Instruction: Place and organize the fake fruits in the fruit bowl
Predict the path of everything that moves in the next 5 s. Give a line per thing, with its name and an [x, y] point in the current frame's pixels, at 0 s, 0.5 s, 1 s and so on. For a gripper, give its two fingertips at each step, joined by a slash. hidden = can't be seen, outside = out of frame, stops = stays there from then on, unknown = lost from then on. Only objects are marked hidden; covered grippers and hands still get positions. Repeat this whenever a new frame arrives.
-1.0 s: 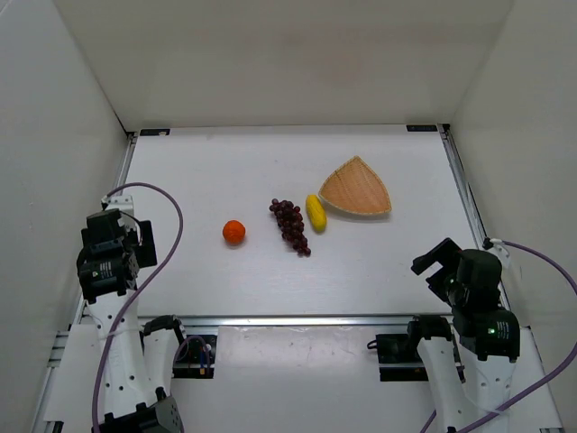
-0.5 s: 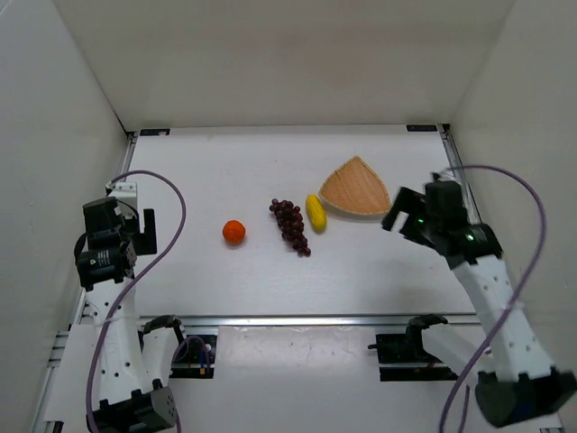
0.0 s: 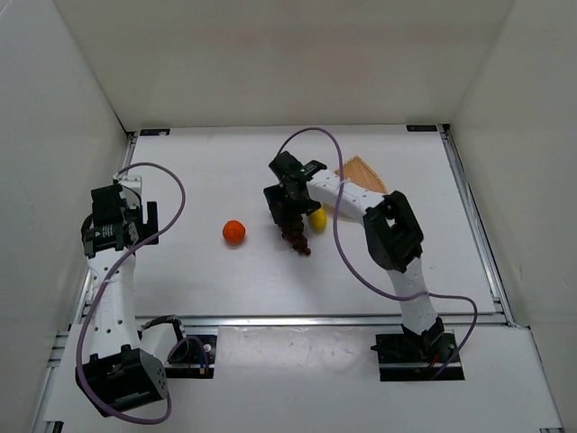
dark purple grape bunch: [290, 226] [326, 195] [365, 162] [359, 185] stops
round orange fruit: [234, 232] [234, 232] [234, 232] [234, 232] [234, 233] hidden hidden [342, 177] hidden hidden hidden
oblong yellow fruit: [316, 212] [316, 212] [316, 212] [316, 212] [316, 212] [316, 212] [316, 212] [316, 212] [316, 212] [318, 211] [326, 197]
robot's left gripper: [113, 235]/[148, 234] [124, 233]/[158, 235] [195, 190]/[218, 209] [228, 214]/[247, 233] [225, 229]/[244, 247] [232, 218]/[247, 232] [323, 149]/[337, 165] [327, 173]/[343, 195] [229, 141]/[257, 154] [153, 194]/[185, 197] [149, 201]/[181, 200]
robot's right gripper: [279, 223]/[305, 214] [287, 229]/[292, 227] [362, 160]/[371, 162] [349, 182]/[377, 185] [370, 152]/[403, 157] [373, 163]/[405, 170] [393, 180]/[423, 195] [406, 185]/[438, 201] [328, 221]/[358, 215] [313, 219]/[332, 214] [313, 213]/[327, 211]

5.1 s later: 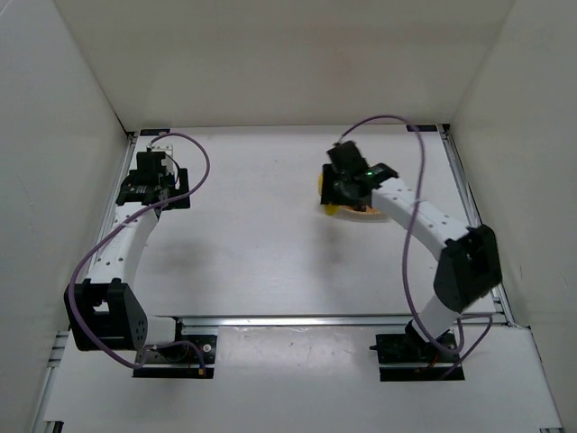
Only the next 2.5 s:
oblong yellow fruit: [328, 194] [376, 186] [378, 194] stops
robot's right gripper: [324, 200]/[338, 201] [366, 190]/[379, 196] [369, 182]/[397, 194] [427, 232]/[452, 256] [434, 237]/[457, 264] [434, 237]/[457, 264]

